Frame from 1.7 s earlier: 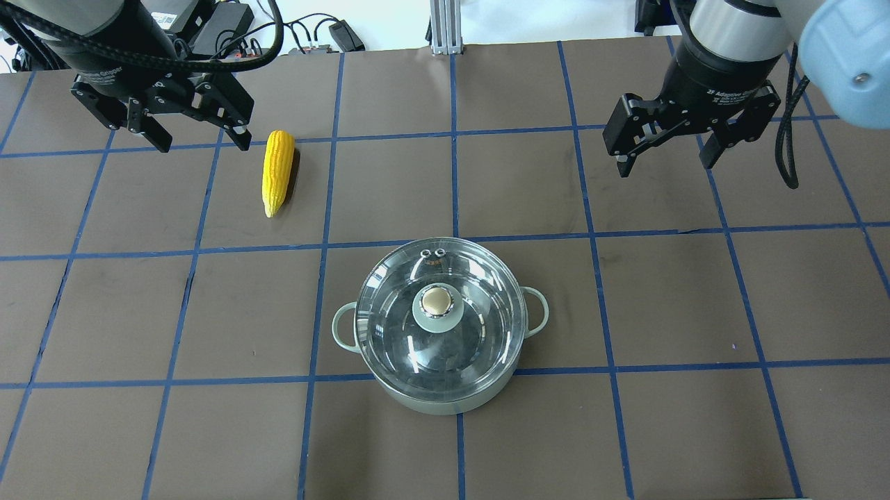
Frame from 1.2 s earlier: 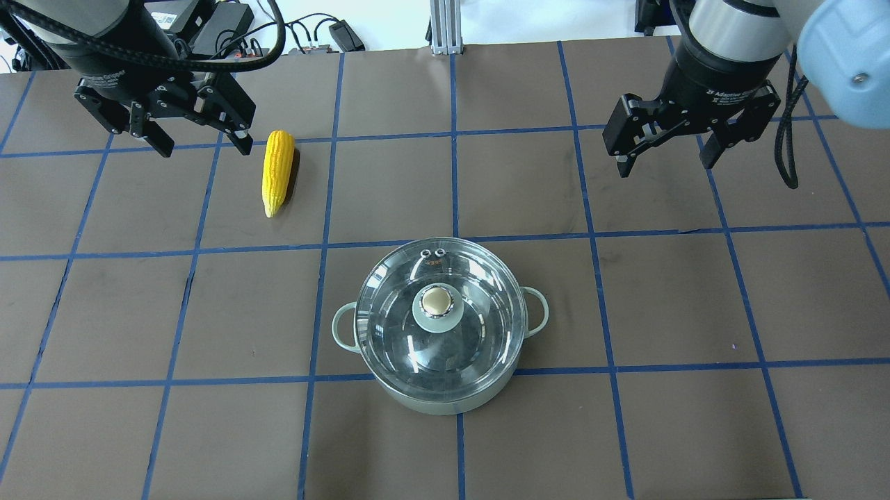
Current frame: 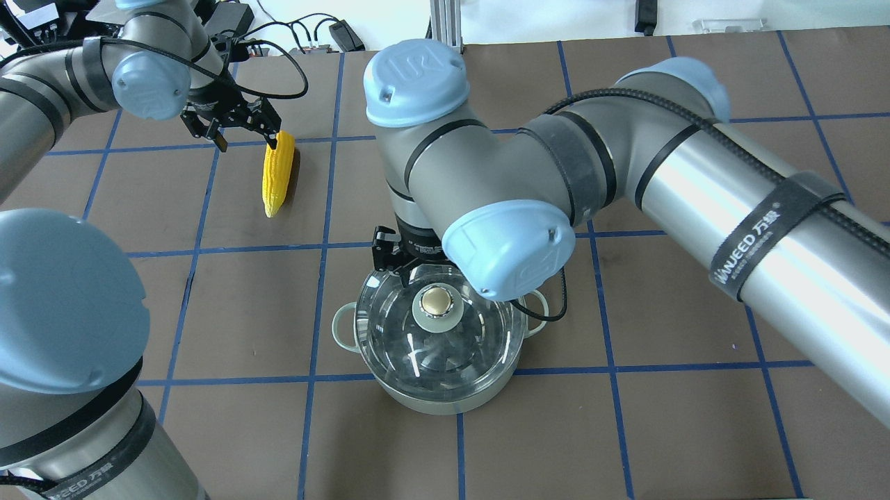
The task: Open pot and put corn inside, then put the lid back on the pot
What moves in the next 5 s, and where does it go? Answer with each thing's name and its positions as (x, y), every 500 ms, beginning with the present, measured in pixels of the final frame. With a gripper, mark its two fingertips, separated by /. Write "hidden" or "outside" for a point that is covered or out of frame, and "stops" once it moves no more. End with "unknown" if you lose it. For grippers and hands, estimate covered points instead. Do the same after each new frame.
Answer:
yellow corn cob: (278, 172) (278, 172) (280, 172) (273, 170) (263, 162) (268, 143) (321, 185) (383, 241) (413, 281) (426, 305) (429, 314)
glass pot lid with knob: (439, 318) (439, 318) (439, 318) (439, 314) (444, 307) (474, 284) (559, 251) (651, 219) (666, 217) stops
robot's left gripper: (228, 147)/(273, 144) (264, 170)/(305, 168) (280, 179)/(308, 179) (284, 184)/(290, 184) (273, 179)/(276, 179) (285, 158)/(288, 158) (305, 191)/(308, 190) (392, 257)/(396, 256) (424, 287)/(428, 286) (435, 318)/(438, 317) (435, 327)/(440, 326)
robot's right gripper: (412, 282)/(479, 286) (409, 302)/(471, 307) (417, 307)/(462, 311) (423, 302)/(456, 306) (427, 293)/(464, 297) (452, 271)/(489, 275) (594, 210)/(635, 210) (653, 196)/(695, 195) (656, 198)/(699, 197) stops

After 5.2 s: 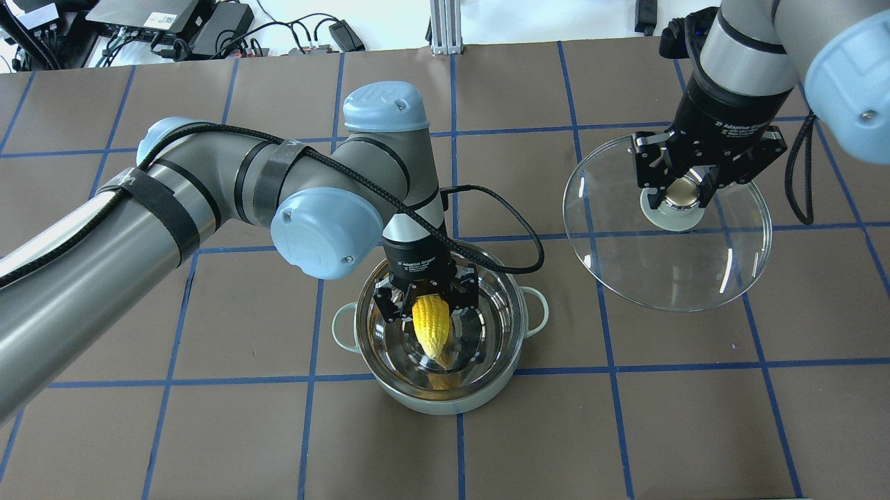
glass pot lid with knob: (667, 222) (666, 222) (665, 223) (657, 225) (593, 235) (487, 278) (460, 300) (441, 315) stops
robot's left gripper: (434, 328)/(442, 327) (419, 326)/(456, 320) (414, 323)/(461, 315) (379, 276)/(444, 267) (254, 153)/(326, 141) (176, 117)/(250, 106) stops
robot's right gripper: (658, 203)/(700, 202) (656, 202)/(699, 202) (656, 203)/(699, 203) (650, 204)/(693, 205) (586, 214)/(627, 217) (464, 264)/(502, 267) (436, 288)/(472, 291) (421, 307)/(455, 310) stops

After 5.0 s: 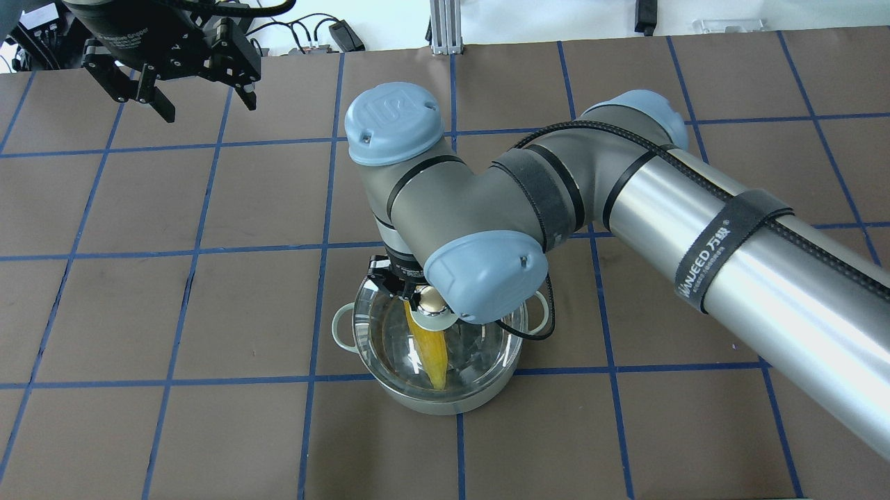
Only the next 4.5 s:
robot's right gripper: (420, 307)/(454, 309) (419, 304)/(453, 307) (403, 297)/(467, 301) (413, 276)/(480, 281) (504, 180)/(580, 186) (580, 154)/(660, 159) (596, 169)/(679, 171) (597, 174)/(681, 175) (595, 179)/(678, 181) (594, 180)/(677, 182)

